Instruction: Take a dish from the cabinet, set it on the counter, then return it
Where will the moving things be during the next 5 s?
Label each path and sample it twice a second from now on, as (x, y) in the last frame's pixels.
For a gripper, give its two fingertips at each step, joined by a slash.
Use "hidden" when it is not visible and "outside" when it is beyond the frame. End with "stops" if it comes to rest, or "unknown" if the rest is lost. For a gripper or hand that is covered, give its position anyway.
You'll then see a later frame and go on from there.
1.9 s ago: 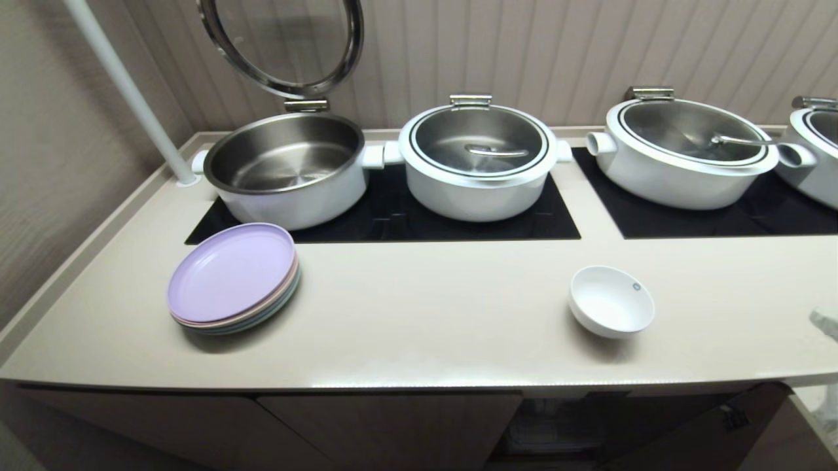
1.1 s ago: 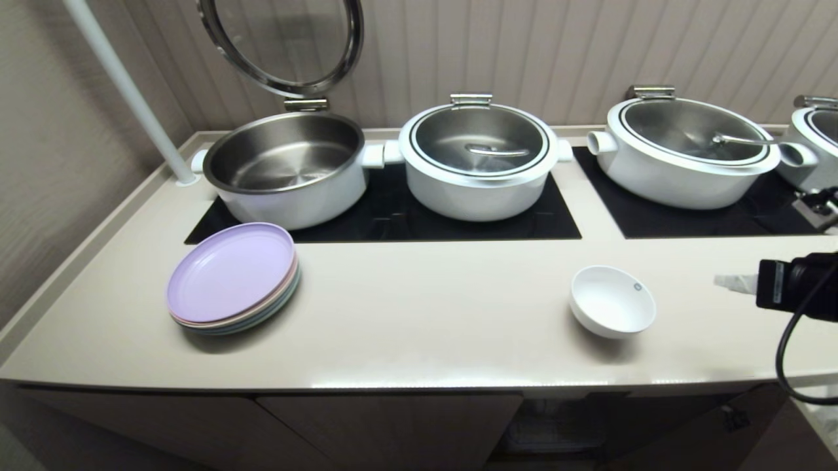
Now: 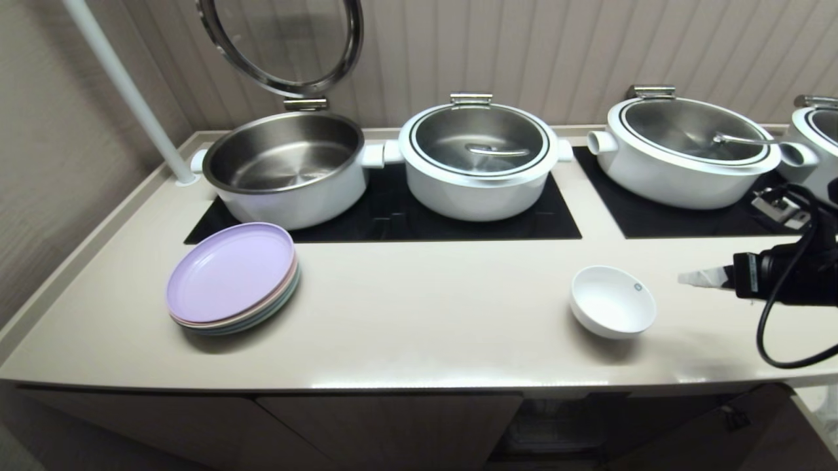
robot's right gripper: (672, 276)/(697, 279) (667, 280)/(705, 274) (638, 284)/(680, 270) (619, 283)/(665, 265) (621, 291)/(667, 275) (615, 298)/(665, 288) (604, 296)/(658, 294) (600, 298)/(656, 298) (597, 302)/(652, 302) (593, 302)/(648, 303) (589, 300)/(644, 304)

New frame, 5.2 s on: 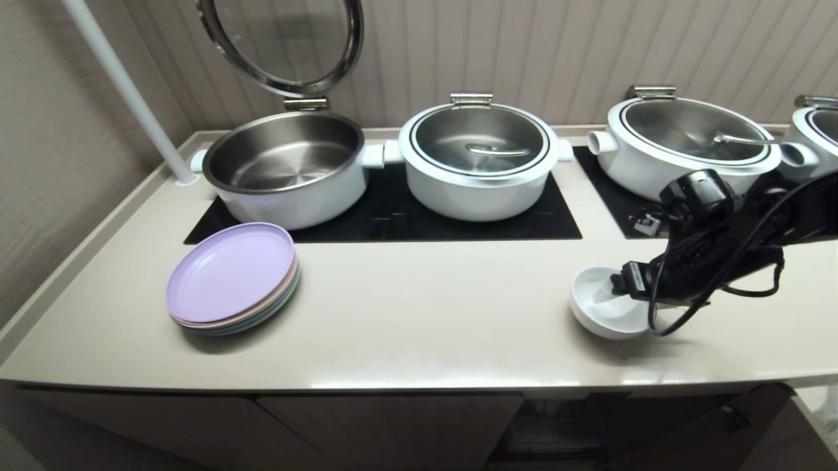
small white bowl: (613, 302) (613, 302) (613, 302) (599, 291) (595, 288) (597, 291) (604, 299) (612, 311) (622, 319) (639, 339) (667, 372)
robot's right gripper: (587, 296)/(642, 302) (585, 294)/(639, 299) (584, 294)/(637, 300) (599, 293)/(613, 295) (603, 292)/(608, 293) (605, 297)/(611, 297) (613, 305)/(619, 306) (621, 310)/(626, 311) (631, 321)/(637, 323) (647, 340)/(653, 342) (673, 365)/(679, 367)

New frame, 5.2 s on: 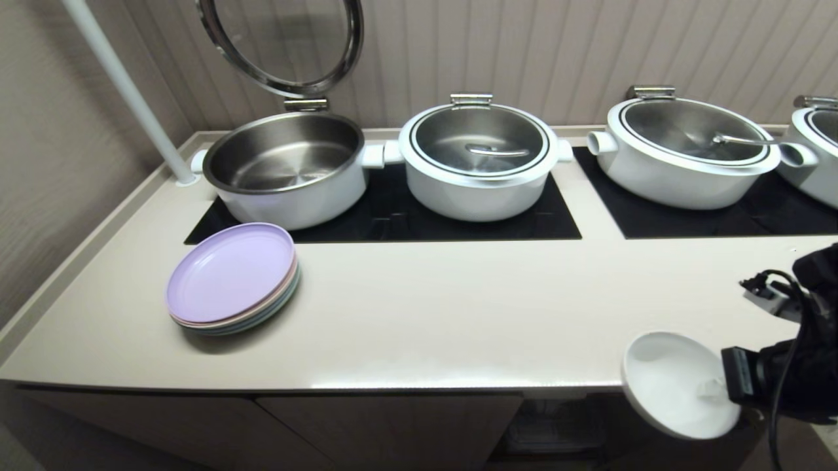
robot's right gripper: (687, 383)/(694, 385) (729, 436)/(737, 439) outside outside outside outside outside outside outside outside outside

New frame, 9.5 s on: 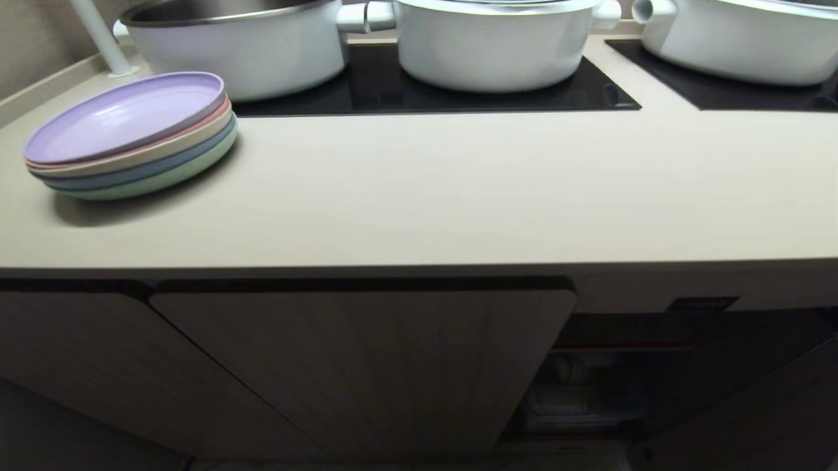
small white bowl: hidden hidden hidden hidden hidden hidden hidden hidden hidden (740, 464) (732, 439)
robot's right gripper: outside outside outside outside outside outside outside outside outside outside (744, 470)/outside

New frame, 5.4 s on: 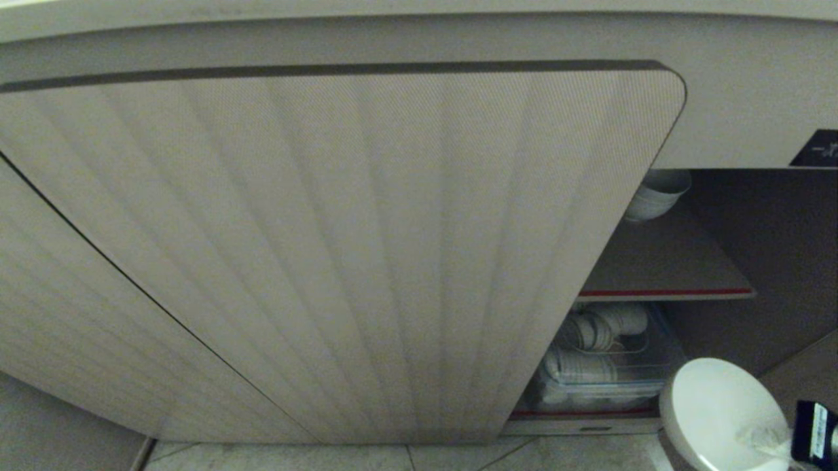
small white bowl: (725, 420) (716, 396) (708, 377) (697, 350) (692, 334) (684, 315) (678, 296) (670, 285) (656, 280) (646, 283) (636, 271)
robot's right gripper: (729, 435)/(736, 439) (722, 416)/(728, 420) (714, 397)/(720, 402) (701, 371)/(707, 376) (700, 358)/(706, 364) (690, 343)/(696, 349) (683, 323)/(688, 329) (674, 310)/(679, 317) (662, 303)/(667, 308) (656, 307)/(661, 312) (646, 293)/(651, 298)

